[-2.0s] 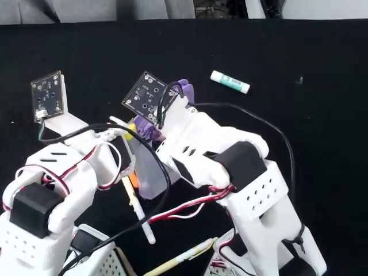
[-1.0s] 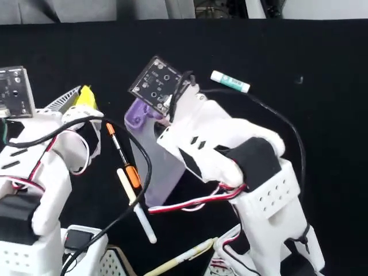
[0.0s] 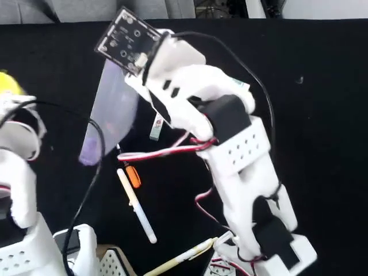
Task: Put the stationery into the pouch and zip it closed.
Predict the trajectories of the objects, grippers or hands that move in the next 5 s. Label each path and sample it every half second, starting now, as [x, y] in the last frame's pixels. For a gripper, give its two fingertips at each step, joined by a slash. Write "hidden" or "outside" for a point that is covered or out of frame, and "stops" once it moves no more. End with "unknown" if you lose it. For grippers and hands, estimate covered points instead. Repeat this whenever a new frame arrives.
purple mesh zipper pouch: [114, 103] [131, 121] [130, 124] [118, 117] [114, 115] [109, 113] [107, 112] [107, 111] [107, 111] [106, 110] [103, 107]
orange and black marker: [123, 155] [123, 155] [119, 154] [113, 153] stops
left gripper: [0, 72]/[4, 71] [23, 104]/[30, 103] [39, 123]/[53, 120] [48, 132]/[74, 128] [58, 142]/[89, 138] [68, 151]/[104, 147] [69, 154]/[107, 149] [62, 149]/[97, 141] [68, 145]/[104, 139] [74, 142]/[107, 137] [77, 141]/[100, 137]
right gripper: [128, 59]/[133, 55] [144, 89]/[149, 86] [144, 115]/[149, 111] [133, 137]/[139, 133] [131, 133]/[136, 129] [129, 130]/[134, 126] [128, 128]/[133, 124] stops

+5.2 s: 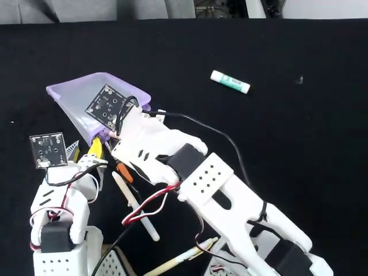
purple mesh zipper pouch: [102, 106] [106, 107] [110, 109] [102, 110] [101, 109] [99, 109] [103, 107] [106, 109] stops
left gripper: [79, 140]/[98, 137] [78, 139]/[85, 140] [72, 138]/[77, 139] [63, 138]/[69, 139] [61, 139]/[68, 139] [60, 139]/[66, 139] [67, 138]/[73, 138] [68, 138]/[74, 138] stops
right gripper: [127, 128]/[132, 123] [126, 128]/[134, 121] [131, 126]/[143, 117] [145, 121]/[158, 111] [151, 121]/[163, 111] [141, 128]/[155, 116] [124, 144]/[143, 117] [119, 158]/[143, 119] [118, 162]/[137, 121] [113, 167]/[127, 129] [115, 171]/[126, 141]

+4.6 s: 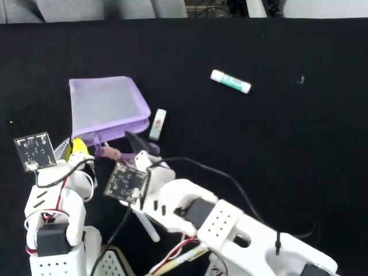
purple mesh zipper pouch: [108, 109] [108, 108] [105, 107] [105, 106] [105, 106] [105, 106] [104, 106] [102, 107] stops
left gripper: [70, 137]/[75, 137] [70, 137]/[76, 137] [65, 135]/[71, 135] [65, 134]/[71, 134] [65, 134]/[71, 134] [65, 134]/[71, 134] [65, 134]/[70, 134] [62, 135]/[68, 134] stops
right gripper: [112, 168]/[125, 131] [116, 171]/[127, 143] [109, 163]/[120, 137] [102, 155]/[105, 140] [103, 157]/[108, 139] [105, 159]/[111, 139] [104, 159]/[109, 140] [103, 154]/[106, 143] [102, 147]/[105, 143] [115, 140]/[118, 133] [131, 128]/[135, 121]

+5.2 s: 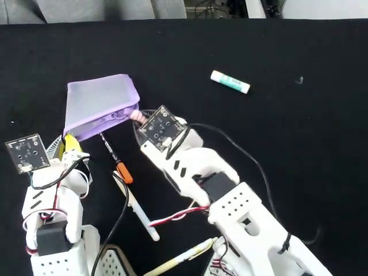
purple mesh zipper pouch: [100, 106] [99, 105] [99, 105] [98, 106] [95, 109] [92, 103] [88, 91] [85, 83] [84, 83] [89, 89] [82, 86]
left gripper: [62, 135]/[67, 134] [62, 135]/[67, 134] [62, 135]/[67, 134] [61, 133]/[66, 132] [53, 128]/[59, 126] [50, 114]/[56, 112] [50, 94]/[55, 93] [48, 82]/[53, 81] [45, 84]/[49, 82] [50, 91]/[54, 89] [45, 92]/[49, 89]
right gripper: [138, 122]/[143, 115] [154, 109]/[160, 103] [163, 101]/[168, 96] [162, 96]/[171, 89] [159, 101]/[186, 80] [151, 112]/[183, 85] [141, 125]/[168, 98] [135, 133]/[159, 106] [134, 133]/[159, 106] [134, 133]/[159, 106] [125, 143]/[147, 119]

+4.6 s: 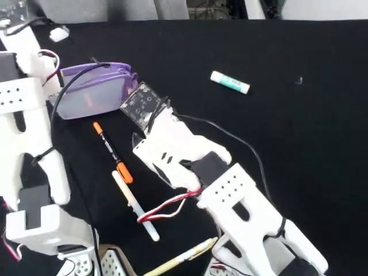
purple mesh zipper pouch: [90, 90] [80, 85] [70, 79] [68, 78] [68, 78] [68, 78] [74, 77] [82, 75] [92, 71] [93, 71] [102, 71]
orange and black marker: [113, 153] hidden hidden hidden [111, 151] [118, 149] [135, 123] [148, 96] [144, 69] [132, 53] [114, 46]
left gripper: [51, 93]/[55, 90] [43, 92]/[48, 89] [36, 90]/[40, 88] [35, 90]/[39, 87] [35, 90]/[39, 87] [35, 90]/[39, 87] [41, 89]/[45, 86] [50, 88]/[54, 85] [61, 86]/[65, 83] [61, 86]/[65, 83] [68, 84]/[72, 81]
right gripper: [134, 133]/[159, 106] [122, 146]/[145, 122] [110, 159]/[130, 138] [106, 162]/[125, 147] [112, 158]/[118, 152] [118, 153]/[122, 148] [137, 131]/[142, 127] [151, 108]/[157, 104] [148, 85]/[155, 80] [134, 70]/[144, 64] [115, 62]/[126, 55]

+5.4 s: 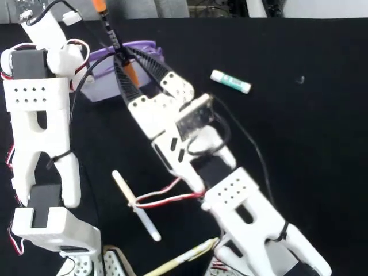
purple mesh zipper pouch: [119, 70] [127, 72] [130, 73] [130, 71] [131, 75] [135, 74] [136, 77] [136, 75] [125, 74] [118, 73] [112, 72]
orange and black marker: [116, 41] [117, 40] [122, 39] [128, 39] [131, 32] [132, 30] [149, 44] [133, 79] [126, 81] [120, 80] [113, 80]
left gripper: [83, 80]/[87, 78] [91, 80]/[95, 78] [94, 81]/[98, 79] [95, 81]/[99, 79] [95, 83]/[99, 81] [101, 83]/[105, 81] [101, 85]/[105, 82] [101, 84]/[105, 82] [89, 85]/[93, 82] [82, 85]/[86, 82] [76, 85]/[80, 83]
right gripper: [116, 55]/[127, 48] [115, 54]/[126, 45] [119, 52]/[129, 43] [125, 53]/[137, 44] [127, 43]/[140, 37] [130, 43]/[141, 36] [135, 52]/[152, 45] [133, 52]/[160, 33] [158, 55]/[191, 31] [144, 97]/[172, 73] [131, 139]/[152, 114]

